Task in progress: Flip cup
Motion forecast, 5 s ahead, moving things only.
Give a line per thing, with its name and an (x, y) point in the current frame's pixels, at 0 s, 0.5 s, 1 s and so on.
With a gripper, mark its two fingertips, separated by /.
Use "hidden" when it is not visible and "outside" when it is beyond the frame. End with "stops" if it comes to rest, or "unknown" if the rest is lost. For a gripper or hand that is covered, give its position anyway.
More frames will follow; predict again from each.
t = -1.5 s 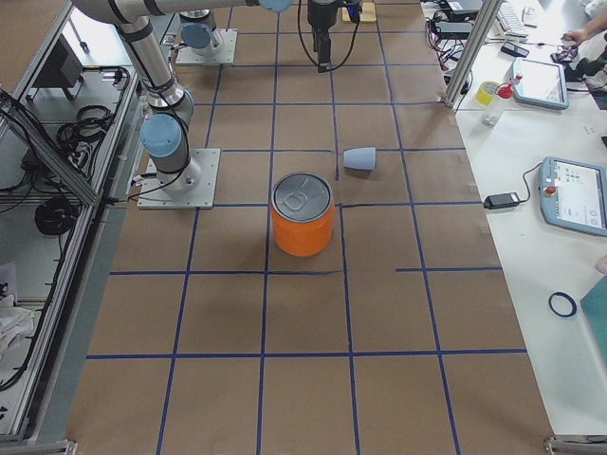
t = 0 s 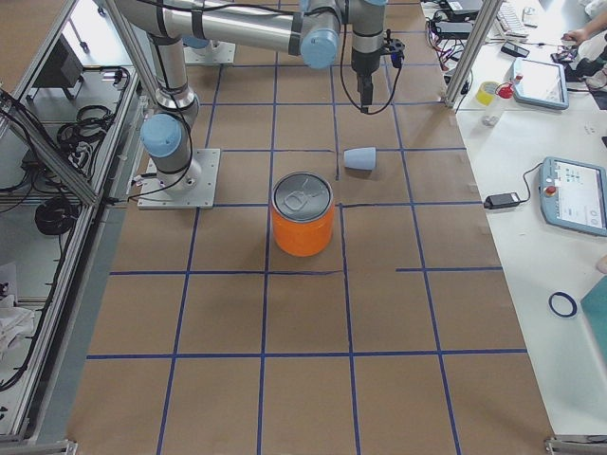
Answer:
light blue cup: (359, 158) (359, 158) (359, 158) (359, 158) (359, 158) (359, 158) (356, 145) (353, 132) (350, 118) (347, 104) (345, 94)
robot's right gripper: (362, 94)/(365, 113) (381, 130)/(383, 149) (375, 143)/(375, 162) (369, 147)/(368, 165) (366, 149)/(366, 168) (364, 154)/(363, 171) (363, 160)/(363, 165) (362, 144)/(363, 148) (357, 119)/(360, 123) (351, 102)/(355, 105) (344, 92)/(350, 92)

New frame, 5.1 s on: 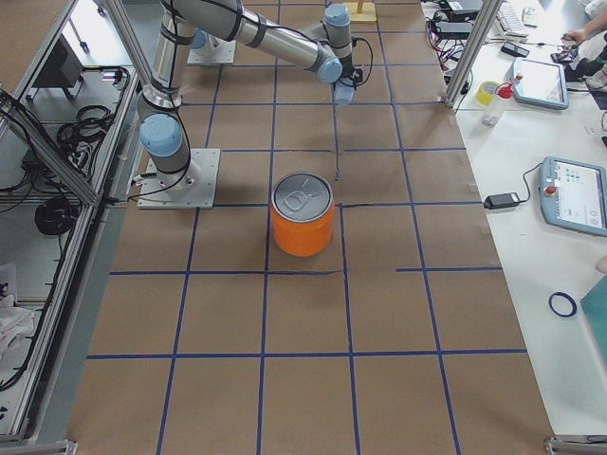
light blue cup: (344, 92) (340, 89) (337, 87) stops
robot's left gripper: outside outside outside outside outside outside outside/(348, 11) (353, 43)/(352, 50) (351, 68)/(351, 72) (351, 66)/(354, 67) (341, 68)/(346, 67)
robot's right gripper: (343, 91)/(349, 91) (336, 87)/(341, 86) (336, 87)/(341, 86) (332, 86)/(338, 85) (329, 87)/(339, 85) (329, 90)/(344, 86) (334, 81)/(352, 77) (341, 72)/(361, 71) (340, 70)/(363, 75) (335, 64)/(355, 76) (325, 67)/(338, 84)

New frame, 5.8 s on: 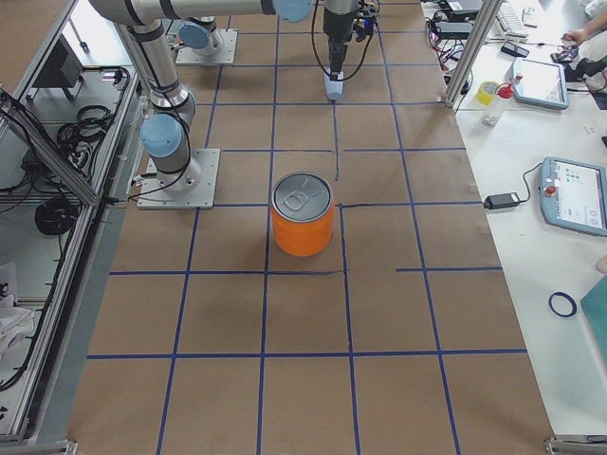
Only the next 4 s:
light blue cup: (334, 84) (343, 73) (351, 62) (357, 51) (364, 40) stops
robot's left gripper: (336, 75)/(339, 74) (339, 73)/(340, 73) (358, 54)/(358, 54) (379, 36)/(379, 37) (375, 32)/(375, 33) (365, 33)/(365, 33) (367, 28)/(367, 34) outside/(360, 10) outside

